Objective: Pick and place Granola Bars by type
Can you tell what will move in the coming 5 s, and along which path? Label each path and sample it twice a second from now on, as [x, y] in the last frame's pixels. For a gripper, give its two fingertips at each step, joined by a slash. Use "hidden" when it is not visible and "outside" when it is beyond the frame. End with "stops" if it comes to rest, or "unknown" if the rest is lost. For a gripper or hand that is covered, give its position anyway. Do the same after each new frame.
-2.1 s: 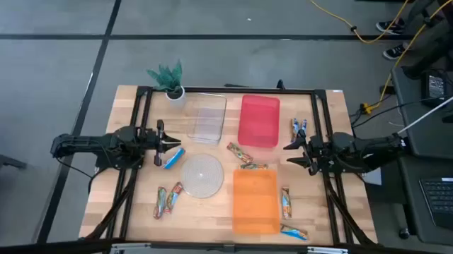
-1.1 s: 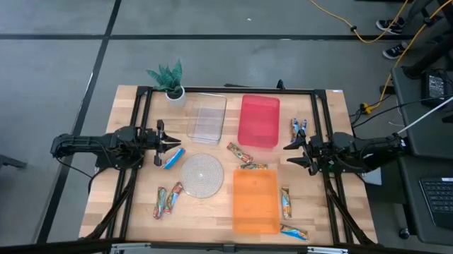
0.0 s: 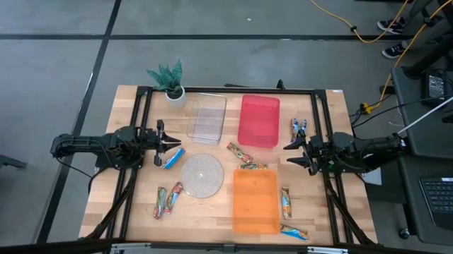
robot's left gripper: [181, 142]/[181, 144] [181, 142]/[181, 144] [181, 142]/[181, 144] [180, 137]/[180, 139] [172, 120]/[172, 121] [172, 119]/[172, 120] [175, 129]/[175, 130] [169, 143]/[170, 144] [169, 147]/[173, 152] [170, 148]/[178, 157] [174, 153]/[181, 162]
robot's right gripper: [287, 159]/[284, 149] [287, 159]/[284, 149] [287, 160]/[284, 149] [288, 159]/[285, 148] [297, 152]/[293, 140] [303, 141]/[300, 130] [294, 139]/[292, 126] [288, 141]/[286, 129] stops

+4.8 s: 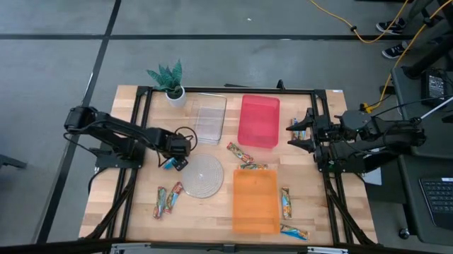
blue granola bar: [173, 158] [174, 159] [169, 161] [168, 157] [174, 143] [183, 129] [200, 115] [210, 109] [212, 114] [212, 116] [209, 118]
robot's left gripper: [174, 152]/[181, 160] [175, 156]/[180, 162] [174, 160]/[176, 162] [172, 159]/[174, 160] [181, 136]/[181, 137] [188, 129]/[188, 130] [211, 109]/[211, 110] [212, 109]/[213, 110] [220, 116]/[221, 117] [219, 117]/[219, 118] [210, 117]/[211, 119]

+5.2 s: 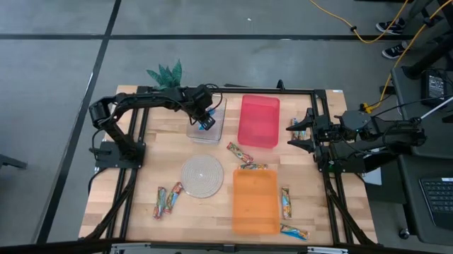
blue granola bar: [207, 119] [214, 125] stops
blue granola bar: [160, 202] [160, 202] [160, 202] [160, 202] hidden hidden hidden hidden [167, 202] [166, 200] [166, 193]
robot's left gripper: [208, 118]/[209, 120] [208, 118]/[212, 122] [211, 129]/[213, 132] [199, 163]/[202, 166] [176, 185]/[180, 188] [163, 194]/[167, 197] [153, 201]/[161, 206] [153, 200]/[164, 206] [157, 202]/[164, 206] [157, 205]/[158, 205] [159, 197]/[160, 197]

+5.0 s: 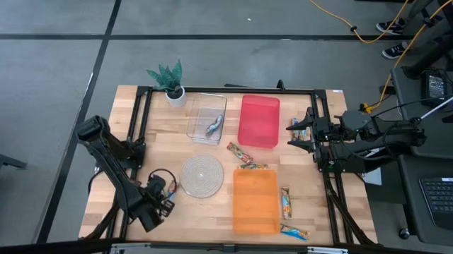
blue granola bar: [166, 193] [175, 167] [183, 144] [195, 124] [203, 114] [211, 105] [208, 111] [204, 118] [201, 124] stops
robot's left gripper: [159, 197]/[160, 197] [175, 170]/[176, 170] [183, 146]/[183, 146] [197, 123]/[197, 123] [209, 105]/[210, 105] [211, 106]/[212, 106] [212, 116]/[213, 117] [210, 115]/[213, 117] [212, 120]/[214, 122] [193, 157]/[195, 160] [176, 178]/[178, 181]

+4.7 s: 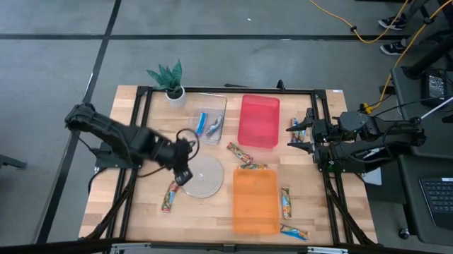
red-ended granola bar: [171, 196] [171, 196] [171, 196] [171, 196] [171, 196] [173, 198] [187, 199] [210, 170] [222, 134] [214, 109] [211, 112]
robot's left gripper: [187, 166]/[189, 169] [170, 185]/[173, 187] [165, 190]/[172, 194] [167, 191]/[175, 196] [168, 193]/[175, 197] [170, 196]/[174, 198] [185, 196]/[188, 197] [217, 176]/[219, 178] [221, 128]/[224, 130] [212, 98]/[214, 100] [207, 106]/[209, 108]

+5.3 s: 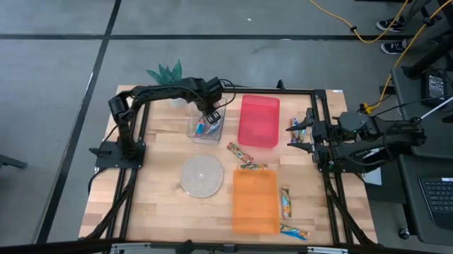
robot's left gripper: [210, 110]/[212, 112] [212, 110]/[213, 113] [213, 113]/[216, 118] [220, 110]/[223, 116] [228, 117]/[229, 124] [233, 126]/[234, 133] [231, 136]/[231, 143] [232, 139]/[230, 148] [230, 142]/[229, 151] [235, 142]/[233, 151] [234, 146]/[231, 155]

